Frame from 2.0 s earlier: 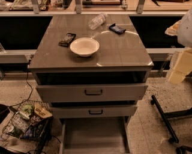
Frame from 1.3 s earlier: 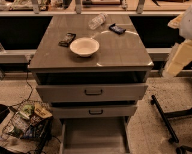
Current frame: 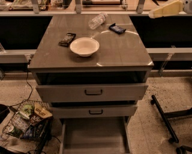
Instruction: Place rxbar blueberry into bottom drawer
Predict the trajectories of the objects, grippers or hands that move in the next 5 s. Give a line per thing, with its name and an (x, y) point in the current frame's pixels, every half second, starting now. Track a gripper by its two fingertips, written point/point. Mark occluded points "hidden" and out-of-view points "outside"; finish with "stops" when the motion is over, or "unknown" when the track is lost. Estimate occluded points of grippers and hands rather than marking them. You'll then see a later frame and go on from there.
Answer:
robot gripper with yellow fingers: (150, 16)/(150, 13) (150, 14)/(149, 12) (145, 15)/(144, 12) (137, 16)/(136, 14) (129, 20)/(129, 17) (121, 23)/(121, 20) (114, 29)/(116, 25) (112, 33)/(114, 28) (109, 37)/(113, 30) (108, 37)/(112, 30) (109, 35)/(113, 29)

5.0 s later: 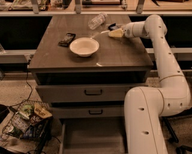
blue rxbar blueberry snack bar: (116, 29) (115, 29) (115, 29) (120, 24) (124, 20) (130, 24) (132, 37) (132, 33) (133, 29) (135, 27) (137, 24)
robot gripper with yellow fingers: (109, 35)/(113, 29) (113, 32)/(115, 29) (113, 32)/(115, 29) (118, 27)/(120, 25) (123, 22)/(124, 20) (129, 27)/(130, 24) (131, 39)/(132, 36) (131, 36)/(132, 33) (132, 32)/(133, 29) (133, 30)/(135, 27) (135, 28)/(137, 25)

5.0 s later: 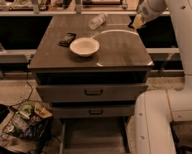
blue rxbar blueberry snack bar: (137, 24) (141, 19) (144, 12) (143, 5) (143, 2) (144, 0) hidden hidden hidden hidden hidden
robot gripper with yellow fingers: (135, 28)/(137, 25) (137, 24)/(140, 20) (139, 17)/(143, 13) (139, 9)/(143, 6) (140, 5)/(143, 2) (145, 2)/(147, 0) outside outside outside outside outside

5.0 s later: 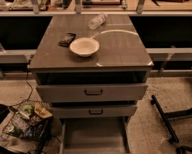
blue rxbar blueberry snack bar: hidden hidden hidden hidden hidden hidden hidden hidden hidden (178, 124) (159, 136)
robot gripper with yellow fingers: outside outside outside outside outside outside outside outside outside (175, 123)/(179, 128) (155, 133)/(159, 138)

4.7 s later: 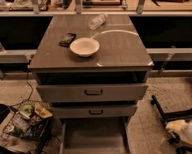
blue rxbar blueberry snack bar: (171, 130) (154, 139) (137, 143) (125, 142) (123, 138) (118, 129) (115, 129) (114, 134) (113, 137) (112, 136) (110, 141)
robot gripper with yellow fingers: (167, 127)/(170, 132) (150, 136)/(153, 141) (133, 140)/(137, 145) (122, 139)/(125, 145) (119, 135)/(123, 140) (115, 126)/(120, 132) (112, 126)/(118, 132) (110, 132)/(116, 138) (109, 134)/(116, 140) (108, 133)/(115, 140) (106, 129)/(118, 143)

